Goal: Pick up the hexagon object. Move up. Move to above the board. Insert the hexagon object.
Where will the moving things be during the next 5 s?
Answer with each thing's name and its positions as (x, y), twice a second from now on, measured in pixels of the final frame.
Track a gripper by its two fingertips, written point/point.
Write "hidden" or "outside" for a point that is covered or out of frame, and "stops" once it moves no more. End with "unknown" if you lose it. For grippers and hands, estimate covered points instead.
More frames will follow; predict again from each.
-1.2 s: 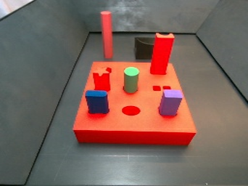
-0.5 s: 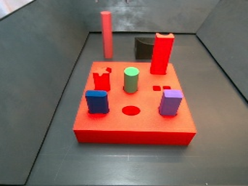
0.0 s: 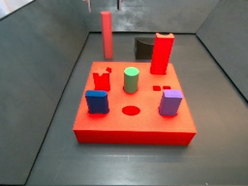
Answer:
tall red hexagonal peg: (107, 35) (107, 35) (107, 35) (107, 34) (107, 33) (106, 25) hidden hidden hidden (112, 1) (107, 8)
gripper: (119, 12)/(93, 14) (119, 23)/(95, 25) (119, 25)/(95, 27) (113, 25)/(102, 26) (111, 23)/(100, 24) (112, 15)/(100, 16) outside outside outside outside outside

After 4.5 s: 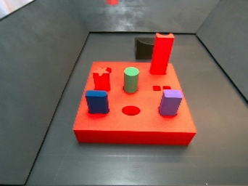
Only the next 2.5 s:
tall red hexagonal peg: (112, 1) (107, 8) (101, 15) (98, 22) (101, 31) (104, 40)
gripper: outside outside outside (108, 1)/(89, 1) (108, 25)/(92, 25) (113, 31)/(97, 31)

